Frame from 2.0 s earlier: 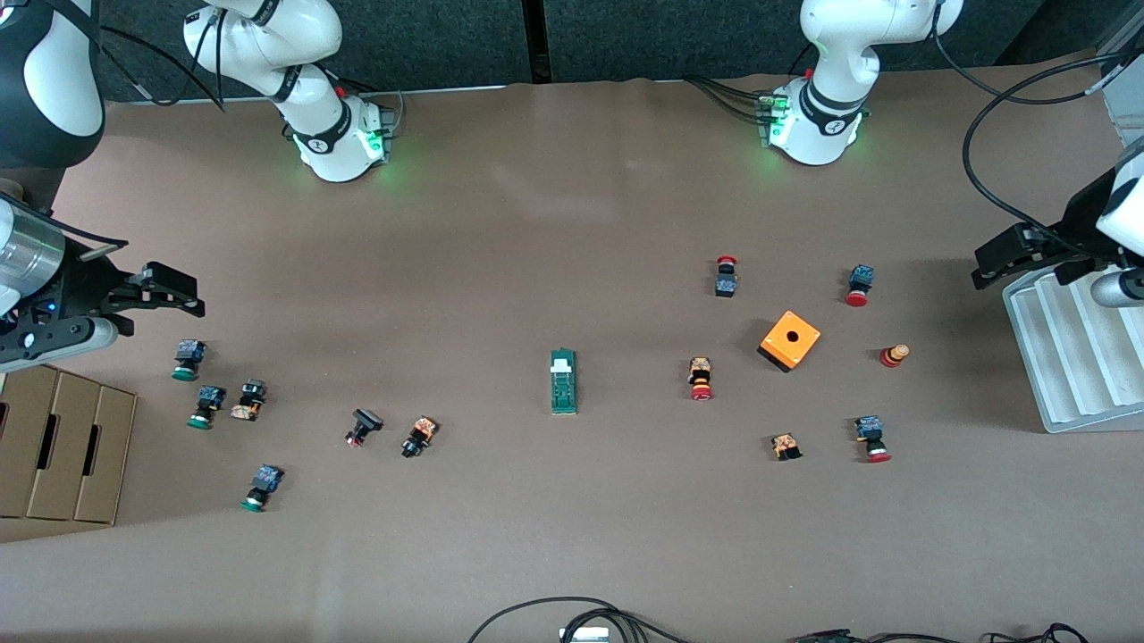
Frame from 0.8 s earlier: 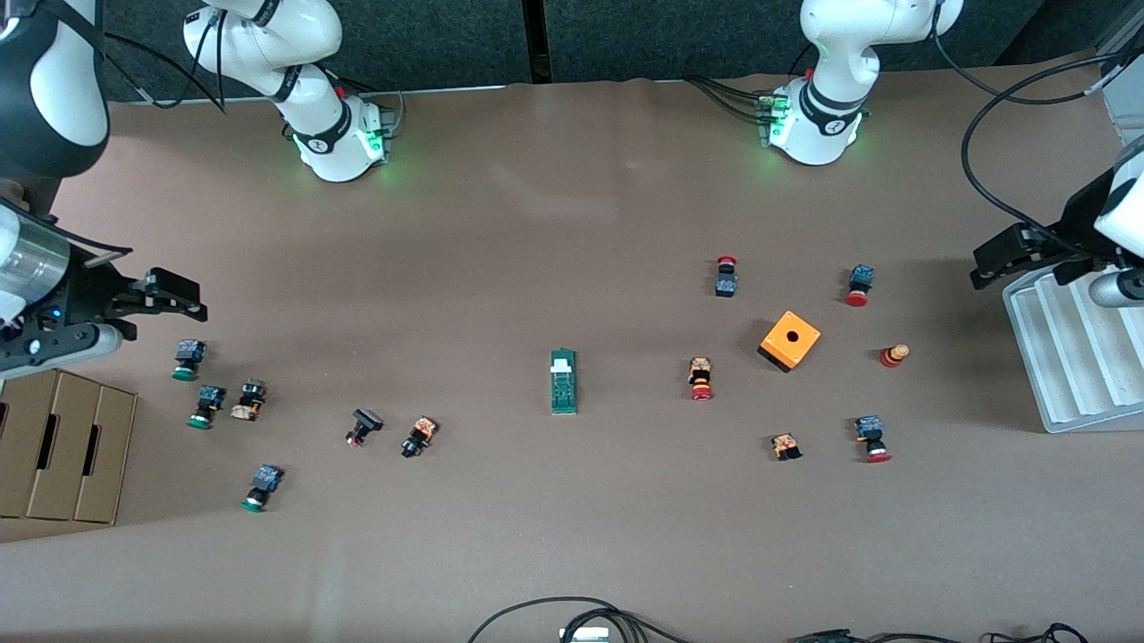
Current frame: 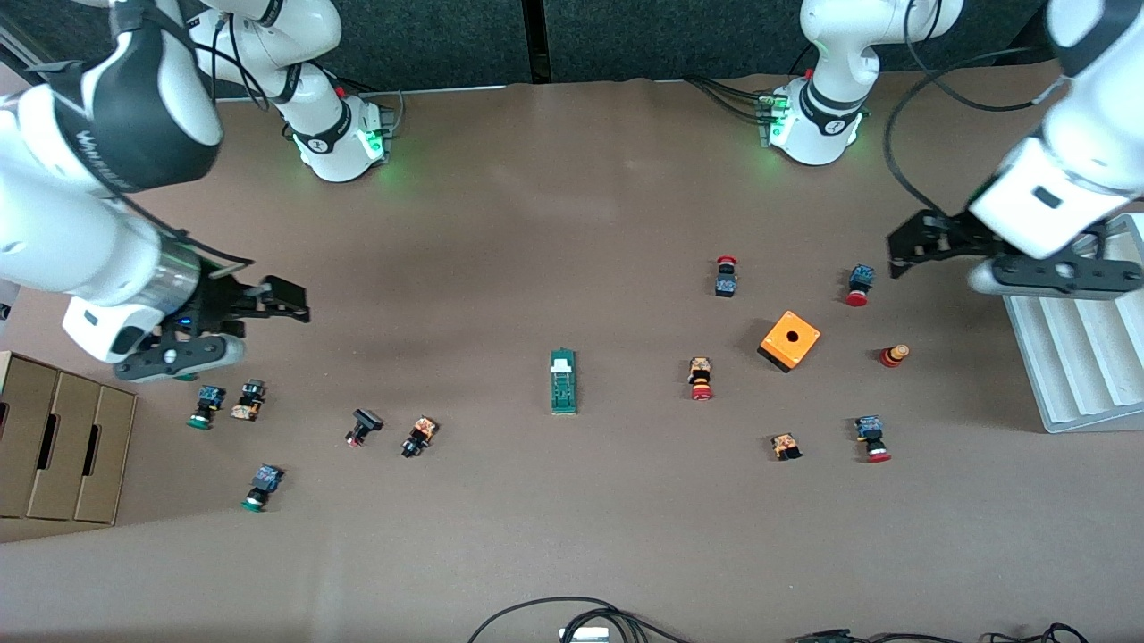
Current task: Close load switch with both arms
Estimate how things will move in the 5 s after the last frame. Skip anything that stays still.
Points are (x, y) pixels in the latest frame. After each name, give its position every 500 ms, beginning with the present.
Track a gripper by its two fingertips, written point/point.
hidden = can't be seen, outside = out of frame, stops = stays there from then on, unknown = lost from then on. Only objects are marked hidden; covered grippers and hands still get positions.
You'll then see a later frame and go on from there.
robot's left gripper: (896, 271)/(972, 275) (783, 246)/(861, 250) (655, 203)/(730, 199) (589, 171)/(662, 164) (527, 126)/(593, 119) (501, 102)/(564, 96) (491, 113)/(550, 109) (490, 178)/(544, 175) (499, 229)/(549, 226) (517, 274)/(565, 269) (521, 296)/(568, 292)
robot's right gripper: (245, 331)/(305, 317) (223, 340)/(283, 328) (155, 352)/(214, 336) (155, 352)/(214, 335) (155, 351)/(213, 335) (106, 332)/(165, 320) (105, 325)/(163, 314) (147, 332)/(204, 319) (183, 354)/(241, 343) (226, 361)/(283, 354) (231, 362)/(287, 358)

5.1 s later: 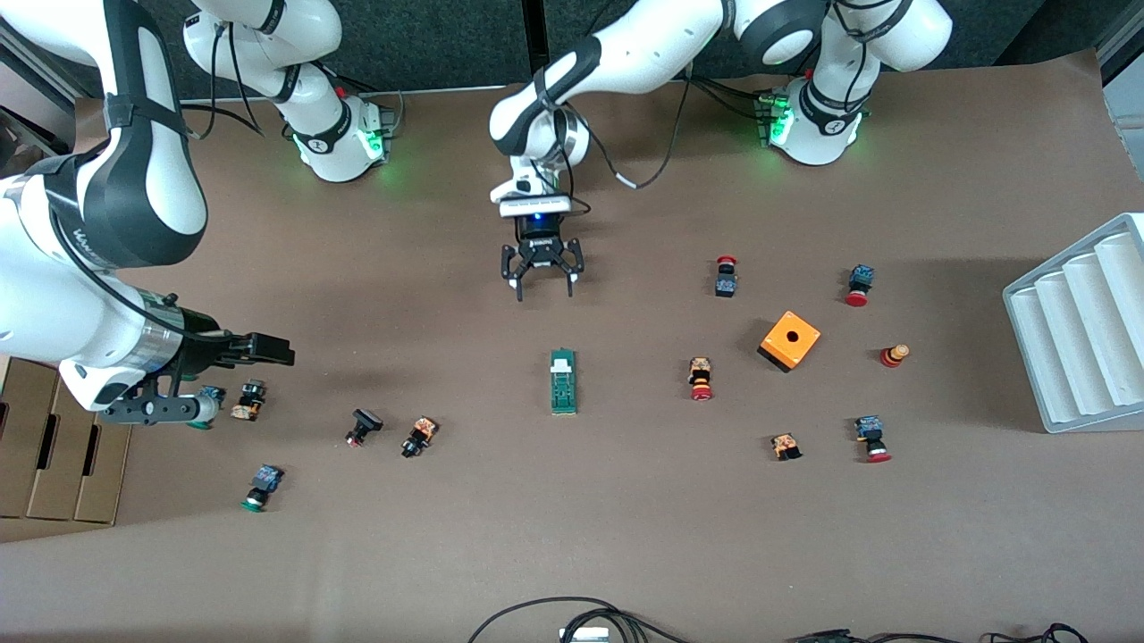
robot's left gripper: (523, 303)/(570, 299) (534, 331)/(579, 326) (531, 340)/(576, 337) (528, 346)/(573, 342) (528, 352)/(573, 350) (531, 352)/(576, 350) (539, 361)/(584, 358) (547, 370)/(586, 367) (546, 368)/(581, 366) stops
robot's right gripper: (236, 361)/(290, 360) (310, 347)/(356, 366) (438, 346)/(467, 387) (538, 349)/(554, 394) (563, 341)/(573, 381) (565, 331)/(576, 369) (562, 343)/(572, 380) (562, 349)/(572, 382) (560, 348)/(570, 377) (561, 355)/(568, 376) (561, 359)/(567, 375)

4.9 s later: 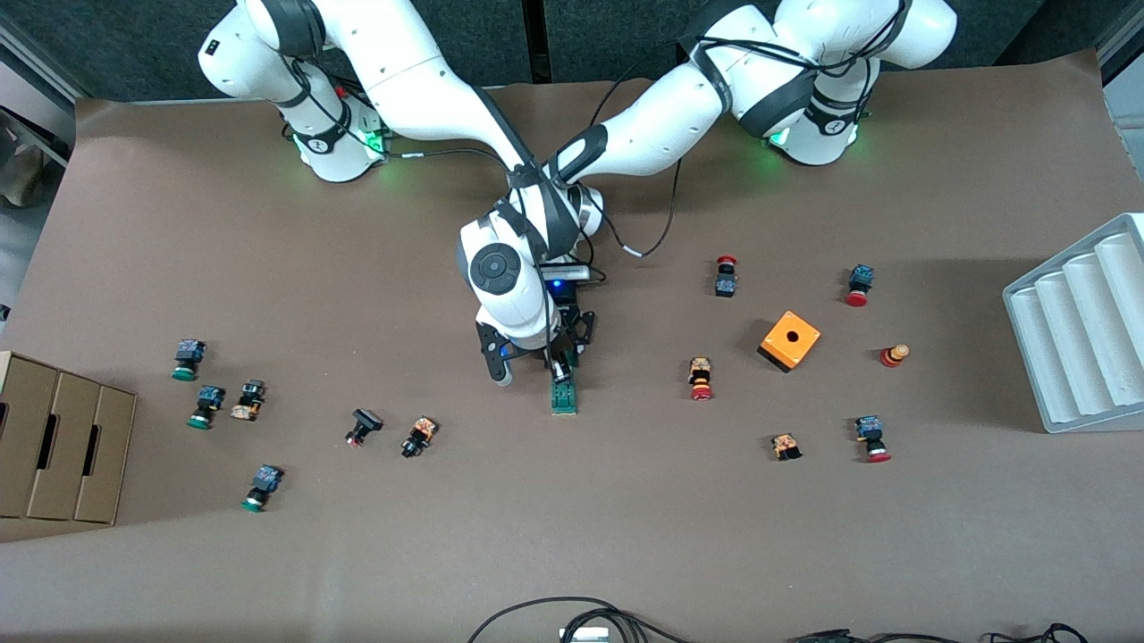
white lever of green load switch: (561, 366) (560, 367) (559, 369) (558, 373) (556, 379) (556, 385) (556, 390) (557, 397) (559, 402) (561, 408) (563, 411)
robot's right gripper: (560, 359)/(567, 376) (561, 360)/(566, 373) (561, 362)/(564, 371) (560, 367)/(562, 373) (557, 374)/(559, 381) (559, 379)/(561, 386) (558, 384)/(560, 391) (558, 389)/(560, 396) (558, 397)/(560, 404) (552, 412)/(554, 419) (539, 412)/(544, 434)

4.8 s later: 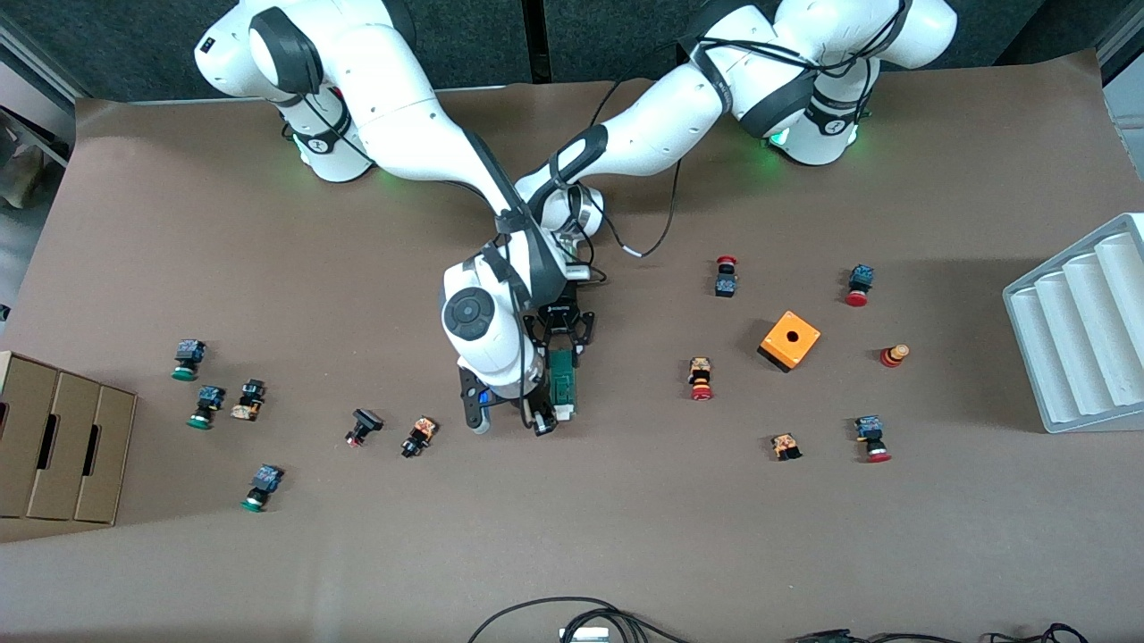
robot's left gripper: (549, 369)/(575, 368) (549, 369)/(575, 368) (541, 366)/(583, 363) (537, 363)/(583, 361) (519, 343)/(565, 341) (508, 318)/(556, 314) (484, 278)/(535, 273) (474, 233)/(530, 225) (484, 212)/(543, 203) (512, 195)/(576, 184) (557, 186)/(632, 179)
robot's right gripper: (550, 414)/(552, 424) (490, 402)/(506, 442) (307, 359)/(348, 391) (102, 306)/(160, 311) (50, 301)/(113, 300) (29, 301)/(95, 301) stops

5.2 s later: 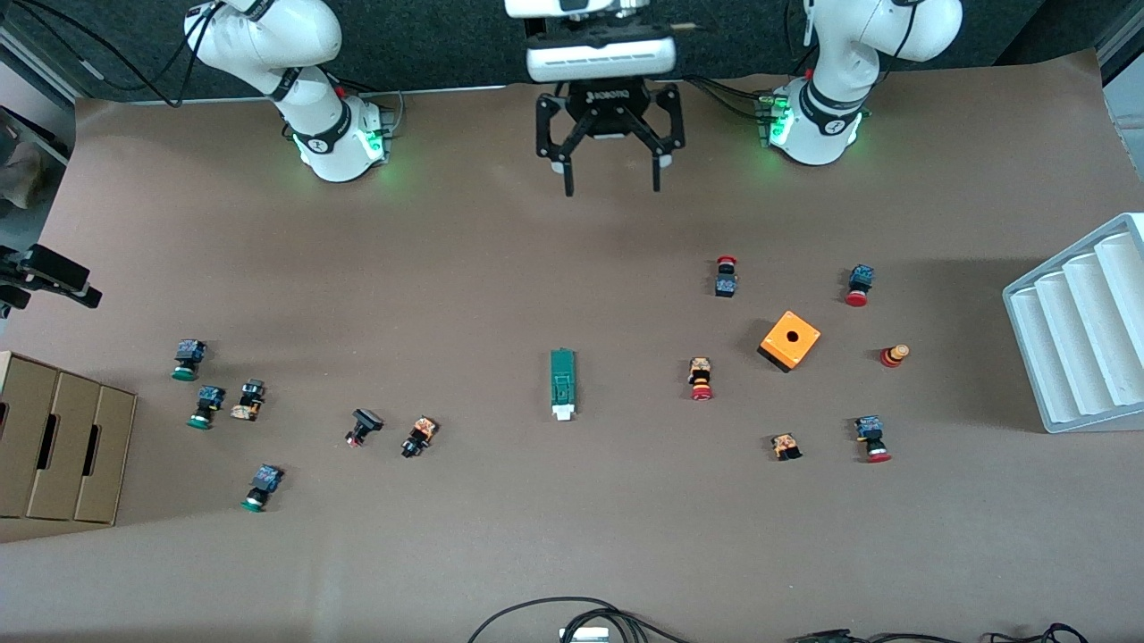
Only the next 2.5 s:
robot's left gripper: (575, 196)/(654, 191) (626, 211)/(710, 212) (722, 252)/(805, 248) (862, 293)/(935, 277) (1026, 300)/(1102, 282) (1059, 294)/(1142, 283)

